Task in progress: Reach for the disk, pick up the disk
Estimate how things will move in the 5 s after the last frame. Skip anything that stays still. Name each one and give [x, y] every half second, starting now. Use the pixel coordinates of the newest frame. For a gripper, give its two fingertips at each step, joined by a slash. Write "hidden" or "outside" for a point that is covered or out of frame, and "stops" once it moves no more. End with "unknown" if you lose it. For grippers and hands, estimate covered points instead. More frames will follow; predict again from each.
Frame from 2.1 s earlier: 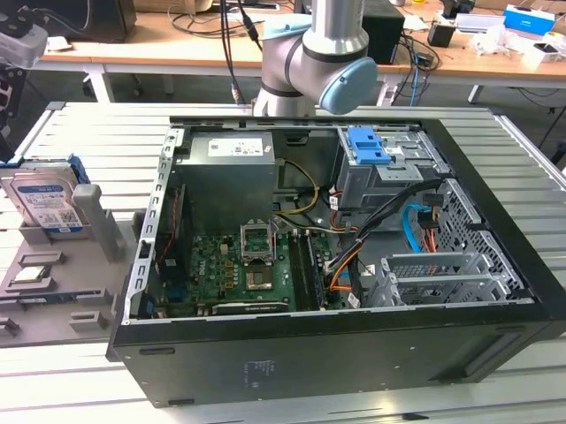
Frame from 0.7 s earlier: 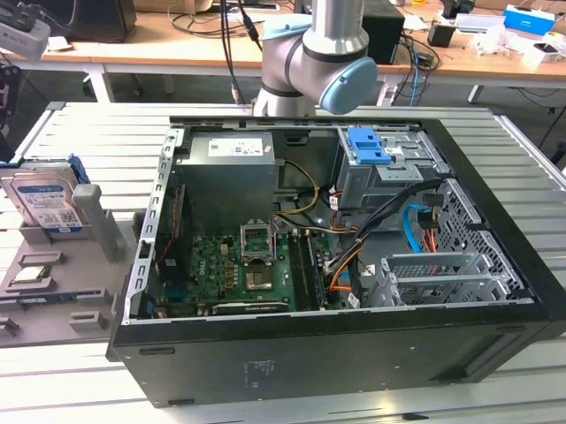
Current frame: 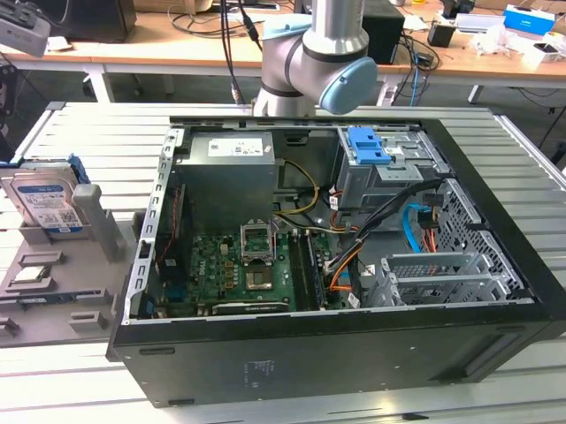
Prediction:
gripper: [4, 161]/[3, 161] [3, 161]/[3, 161] [3, 161]/[3, 161] [3, 161]/[3, 162] [3, 161]/[3, 162] [3, 161]/[2, 162] [8, 154]/outside [10, 150]/outside [10, 146]/outside stops

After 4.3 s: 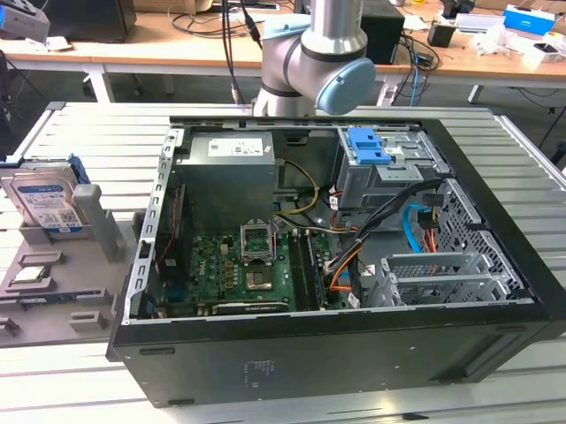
gripper: [8, 145]/outside [6, 146]/outside [9, 151]/outside [14, 155]/[3, 171] [19, 155]/[8, 170] [21, 160]/[11, 175] [25, 165]/[14, 181] [26, 167]/[15, 183] [27, 169]/[17, 185] [29, 173]/[19, 188] [31, 175]/[21, 191]

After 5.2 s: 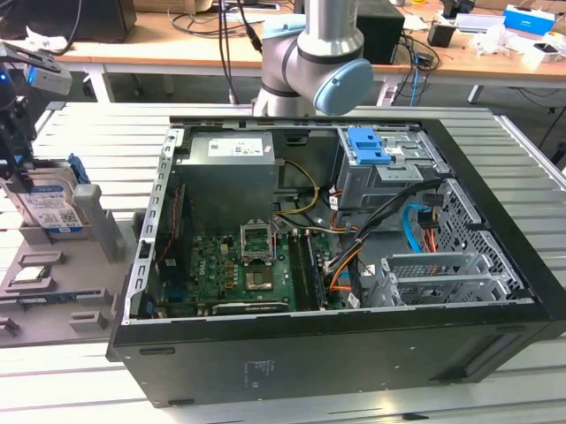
hard disk in blue caddy: [50, 201] [50, 201] [50, 201] [50, 201] [50, 201] [50, 201] [50, 201] [49, 198] [48, 194] [45, 189] [43, 184]
gripper: [33, 178]/[23, 193] [34, 180]/[24, 195] [34, 180]/[25, 195] [33, 182]/[25, 195] [33, 182]/[25, 195] [33, 182]/[25, 195] [34, 182]/[25, 195] [32, 180]/[24, 193] [30, 176]/[22, 189] [27, 170]/[18, 183] [24, 165]/[15, 178]

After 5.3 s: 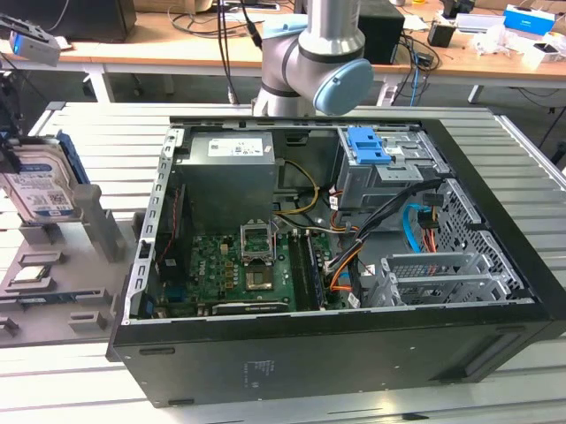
hard disk in blue caddy: [42, 180] [39, 175] [37, 170] [34, 163] [31, 156] [28, 149] [26, 143] [23, 136] [20, 131] [17, 123] [12, 114]
gripper: [21, 161]/[12, 174] [17, 154]/[7, 167] [12, 146]/[2, 159] [8, 141]/outside [4, 133]/outside outside outside outside outside outside outside

